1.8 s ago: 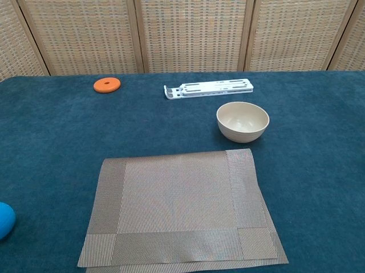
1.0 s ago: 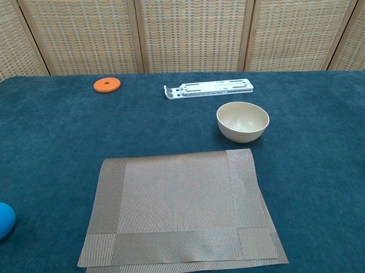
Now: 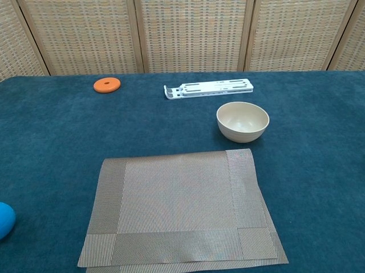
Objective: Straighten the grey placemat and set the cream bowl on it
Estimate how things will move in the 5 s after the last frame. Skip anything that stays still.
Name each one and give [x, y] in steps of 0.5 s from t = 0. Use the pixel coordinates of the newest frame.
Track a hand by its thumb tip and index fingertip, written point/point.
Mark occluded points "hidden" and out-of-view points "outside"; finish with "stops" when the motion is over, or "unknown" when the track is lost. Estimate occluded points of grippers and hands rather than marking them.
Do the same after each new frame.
grey woven placemat: [180, 209] [180, 209] [180, 209] [180, 209] [180, 209] [181, 209] [182, 208] [182, 207] [179, 204] [176, 195] [170, 174]
left robot hand: outside [5, 184]/[15, 153] [37, 219]/[47, 195] [57, 252]/[74, 230] [70, 261]/[90, 241] [81, 261]/[98, 246] [88, 255]/[96, 248] [90, 245]/[94, 245] [86, 172]/[88, 171] [86, 100]/[88, 97] [85, 81]/[89, 76]

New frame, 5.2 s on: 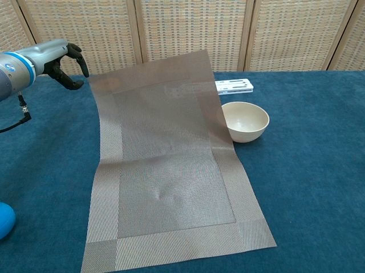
grey woven placemat: [168, 164] [170, 179] stops
cream bowl: [243, 122] [244, 119] [244, 119] [244, 119] [244, 119] [244, 119] [244, 119] [244, 119] [244, 119] [244, 118] [252, 110]
left robot hand: [83, 82]/[87, 76] [66, 99]/[71, 48] [19, 127]/[30, 65] outside outside outside outside outside outside outside outside
right robot hand: outside outside outside outside [364, 138]/[353, 77] [323, 140]/[306, 88] [273, 134]/[256, 93] [259, 142]/[246, 109] [251, 140]/[242, 117] [247, 134]/[246, 123] [251, 127]/[253, 120]

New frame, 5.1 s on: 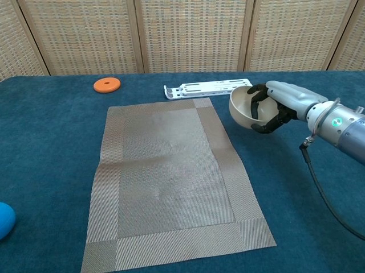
cream bowl: [254, 107] [295, 91] [332, 97] [332, 108] stops
right robot hand: [252, 126]/[255, 119] [294, 110]/[297, 103] [330, 113]/[331, 103] [336, 126]/[325, 97] [293, 132]/[271, 68] [247, 179]/[210, 102] [240, 218]/[196, 141] [250, 238]/[205, 161] [267, 245]/[219, 170] [271, 258]/[224, 181] [255, 255]/[214, 179]

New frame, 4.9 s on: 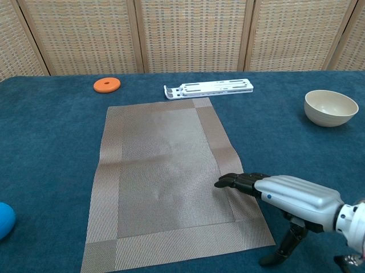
grey woven placemat: [169, 179] [163, 174] [162, 173] [162, 173] [162, 173] [164, 173] [186, 171] [236, 165] [244, 164] stops
right robot hand: [260, 263]/[216, 185] [233, 222]/[205, 154] [234, 207]/[212, 169] [239, 201]/[230, 185] [240, 202]/[242, 197] [246, 198]/[248, 192] [277, 173]/[281, 169] [337, 140]/[333, 127] [357, 127]/[347, 84] outside outside

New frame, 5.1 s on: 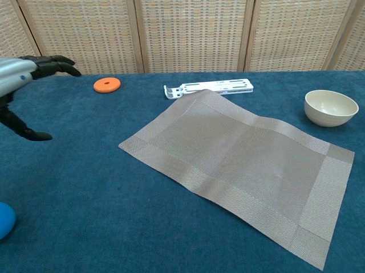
grey woven placemat: [246, 164] [246, 164] [246, 164] [247, 164] [247, 163] [248, 163] [243, 164] [227, 169] [215, 181] [215, 191] [215, 195]
left robot hand: [51, 138]/[80, 75] [106, 139]/[133, 95] [111, 147]/[139, 104] [120, 147]/[145, 113] [133, 144]/[154, 120] [140, 140]/[154, 125] [136, 139]/[141, 133] [116, 150]/[123, 142] [100, 182]/[108, 175] [96, 216]/[107, 208] [93, 226]/[119, 200]

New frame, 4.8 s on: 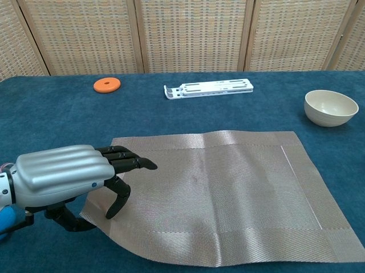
cream bowl: [331, 108] [331, 108] [331, 108] [331, 108] [331, 108] [331, 108] [331, 108] [337, 105] [334, 92] [295, 85] [259, 130]
left robot hand: [98, 225]/[108, 217] [86, 228]/[136, 174] [57, 196]/[108, 115] [17, 162]/[51, 77] [1, 148]/[26, 65] [0, 147]/[23, 65] stops
right robot hand: outside outside outside outside outside [336, 124]/[328, 96] [339, 126]/[339, 110] [334, 122]/[338, 114] [327, 111]/[332, 103] [296, 112]/[301, 101] [266, 160]/[269, 150]

